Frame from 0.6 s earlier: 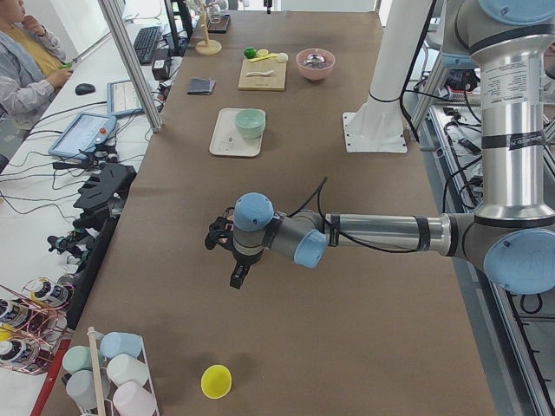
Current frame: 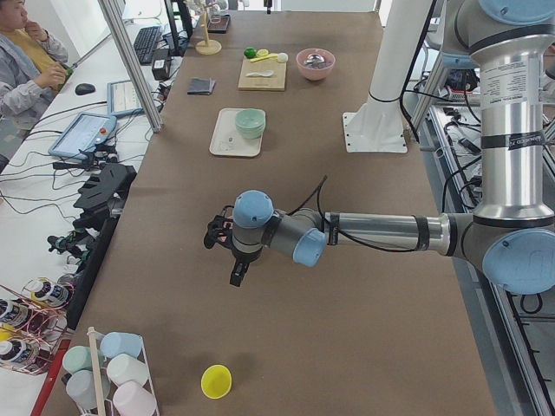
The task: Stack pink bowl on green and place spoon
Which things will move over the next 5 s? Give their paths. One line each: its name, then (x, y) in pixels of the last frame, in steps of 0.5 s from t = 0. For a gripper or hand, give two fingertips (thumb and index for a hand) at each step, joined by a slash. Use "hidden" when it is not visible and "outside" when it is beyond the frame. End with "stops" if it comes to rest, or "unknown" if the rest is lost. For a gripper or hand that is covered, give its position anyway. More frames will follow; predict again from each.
small pink bowl: hidden hidden hidden (238, 236) (238, 236) (239, 233) (240, 214) (235, 153) (234, 116) (240, 117) (247, 118)
left gripper: (234, 286)/(237, 283) (231, 280)/(234, 276) (228, 273)/(231, 269) (228, 268)/(230, 263) (232, 264)/(233, 258) (234, 256)/(235, 250) (229, 230)/(231, 226) (228, 169)/(230, 165) (230, 130)/(232, 127) (237, 128)/(238, 124) (243, 126)/(244, 122)
right gripper: (269, 14)/(269, 12) (268, 15)/(268, 13) (267, 16)/(267, 14) (265, 21)/(265, 19) (263, 31)/(263, 28) (261, 39)/(261, 37) (258, 46)/(258, 43) (258, 58)/(258, 55) (259, 67)/(259, 64) (259, 71)/(259, 68) (259, 75)/(259, 72)
hand on the left: (62, 68)/(67, 72) (72, 73)/(78, 77) (82, 79)/(89, 82) (88, 81)/(95, 85) stops
hand on the right: (27, 29)/(24, 22) (30, 30)/(27, 22) (32, 30)/(29, 22) (45, 35)/(44, 29) (68, 45)/(73, 42) (87, 53)/(96, 52) (90, 48)/(100, 47) (126, 38)/(136, 36) (147, 32)/(158, 29) stops

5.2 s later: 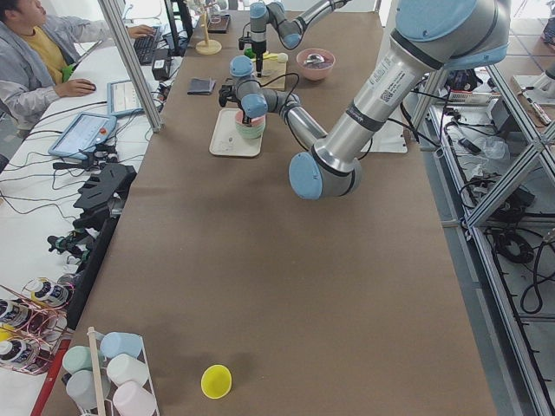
white spoon: (261, 74) (261, 74) (261, 74) (252, 84) (240, 98) (239, 113) stops
left gripper: (245, 125)/(246, 121) (248, 138)/(249, 133) (252, 143)/(252, 138) (253, 155)/(254, 151) (254, 169)/(255, 165) (257, 175)/(257, 171) (255, 204)/(256, 200) (251, 236)/(252, 232) (240, 272)/(242, 268) (234, 285)/(236, 281) (232, 278)/(234, 274)
right gripper: (259, 76)/(259, 74) (259, 75)/(259, 73) (258, 74)/(258, 71) (250, 84)/(251, 82) (241, 98)/(242, 96) (238, 108)/(239, 104) (239, 83)/(240, 80) (242, 57)/(243, 54) (249, 34)/(249, 31) (253, 22)/(253, 20) (253, 20)/(253, 18)
hand on the right: (145, 35)/(155, 32) (144, 34)/(154, 31) (144, 34)/(154, 31) (141, 40)/(149, 38) (137, 48)/(143, 47) (133, 45)/(139, 44) (116, 46)/(124, 46) (102, 48)/(112, 48) (103, 54)/(112, 56) (104, 58)/(114, 59) (106, 59)/(117, 59)

